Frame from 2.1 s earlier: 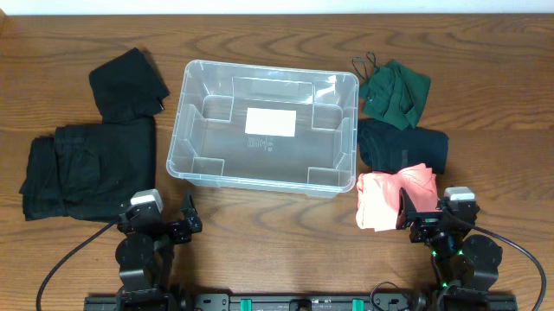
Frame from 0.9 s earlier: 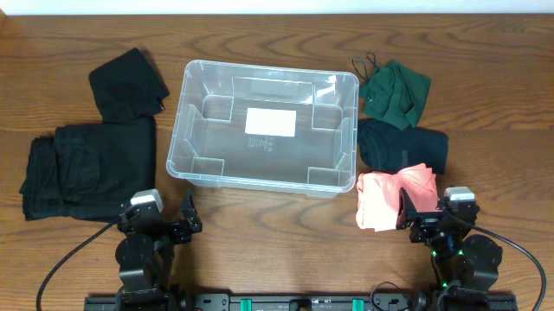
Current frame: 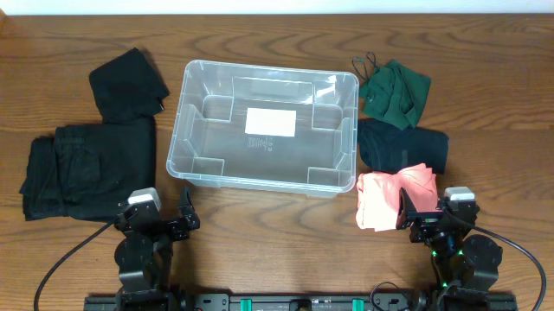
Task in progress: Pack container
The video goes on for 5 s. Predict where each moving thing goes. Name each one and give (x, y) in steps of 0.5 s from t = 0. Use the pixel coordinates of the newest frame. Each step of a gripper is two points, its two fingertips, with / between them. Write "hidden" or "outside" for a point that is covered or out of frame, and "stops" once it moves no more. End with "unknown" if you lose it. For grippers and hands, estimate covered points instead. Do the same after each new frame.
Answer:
large black folded pants: (91, 171) (91, 171) (91, 171) (91, 171) (91, 171) (93, 170) (100, 170) (112, 160) (182, 90) (249, 60) (313, 91)
robot's left gripper: (140, 196)/(183, 187) (97, 188)/(143, 165) (32, 154)/(75, 114) (5, 233)/(20, 185) (46, 219)/(55, 181) (59, 209)/(69, 176) (73, 189)/(75, 184) (30, 163)/(32, 156) (107, 67)/(111, 63) (245, 54)/(250, 52) (287, 86)/(292, 83)

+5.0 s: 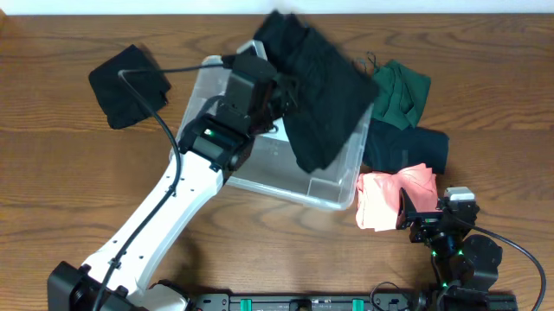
clear plastic bin: (272, 133) (273, 138) (272, 140) (273, 135) (277, 122) (278, 110) (269, 104) (269, 114) (269, 104) (262, 108) (259, 110)
large black folded pants: (313, 91) (293, 134) (271, 151) (269, 146) (272, 134) (273, 121) (267, 114) (269, 125) (267, 113) (262, 118) (260, 120)
robot's left gripper: (287, 86)/(292, 83) (259, 128)/(264, 125) (219, 146)/(254, 122) (146, 118)/(184, 95) (172, 118)/(196, 119) (189, 117)/(190, 117) (184, 117)/(186, 117) (183, 116)/(187, 116) (182, 120)/(185, 119) (174, 120)/(177, 120) (146, 112)/(188, 109)

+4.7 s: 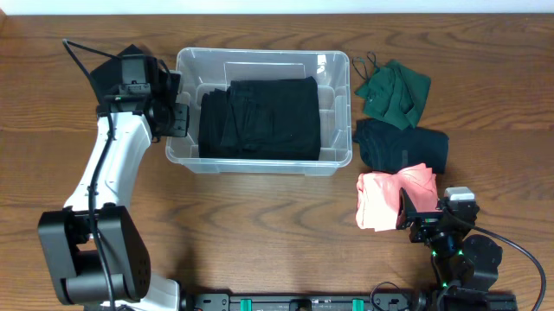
small black folded garment: (129, 86) (129, 86) (129, 86) (129, 86) (129, 86) (131, 84) (121, 66) (179, 60) (287, 69) (306, 96) (301, 108)
robot's left gripper: (168, 119)/(182, 120) (111, 101)/(155, 87) (90, 125)/(108, 94) (104, 124)/(117, 95) (110, 116)/(123, 90) (119, 106)/(120, 101) (120, 90)/(121, 88) (115, 36)/(116, 35) (278, 75)/(281, 75) (290, 106)/(292, 105) (266, 136)/(291, 119)

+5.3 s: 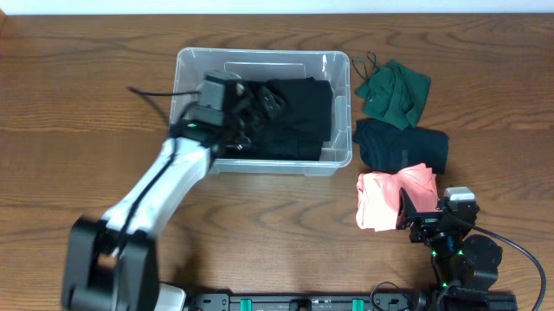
green folded garment: (395, 93) (395, 93) (395, 93) (395, 93) (395, 93) (395, 93) (384, 82) (364, 61) (345, 40) (261, 76) (229, 107)
robot's left gripper: (253, 120)/(280, 98) (140, 79)/(171, 59) (59, 140)/(90, 107) (38, 198)/(74, 158) (42, 210)/(79, 170) stops
robot's right gripper: (403, 189)/(448, 187) (403, 189)/(448, 187) (407, 171)/(452, 165) (424, 89)/(469, 93) (414, 45)/(450, 51) (420, 84)/(442, 105) (397, 90)/(415, 109) (401, 98)/(401, 99) (380, 27)/(380, 27) (250, 75)/(250, 75) (238, 110)/(239, 110)

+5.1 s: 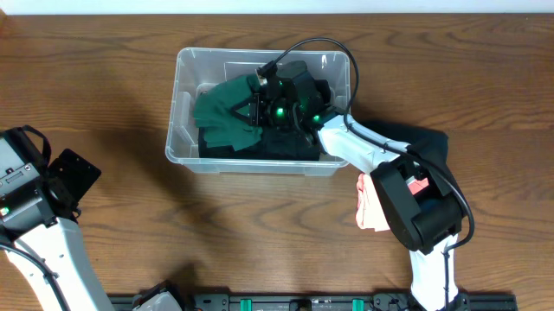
navy folded garment: (402, 147) (402, 147) (402, 147) (402, 147) (402, 147) (402, 147) (395, 148) (337, 124) (279, 100) (232, 80) (233, 80)
robot's right gripper: (232, 109)/(232, 109) (230, 125)/(235, 126) (240, 114)/(264, 111) (390, 56)/(425, 72) (438, 126)/(467, 150) (423, 135)/(440, 151) (420, 146)/(420, 146) (409, 23)/(409, 23) (269, 49)/(269, 49) (258, 82)/(258, 82) (252, 64)/(269, 73)

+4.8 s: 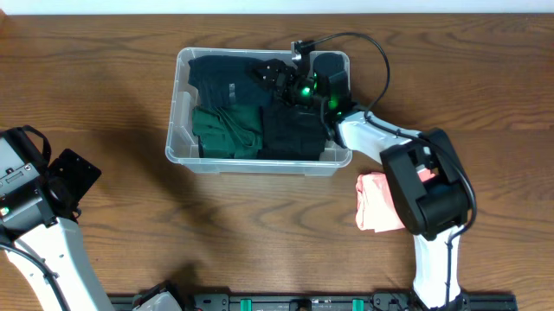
pink folded garment: (398, 199) (398, 199) (398, 199) (394, 197) (390, 195) (393, 165) (363, 104) (272, 62) (245, 113) (250, 113) (250, 113)
robot's right gripper: (247, 68)/(262, 80) (325, 53)/(355, 57) (444, 122)/(478, 144) (431, 171)/(467, 190) (411, 195)/(434, 210) (409, 191)/(410, 192) (416, 74)/(417, 74) (292, 68)/(293, 68) (271, 117)/(271, 117) (291, 101)/(314, 94) (340, 75)/(378, 59)

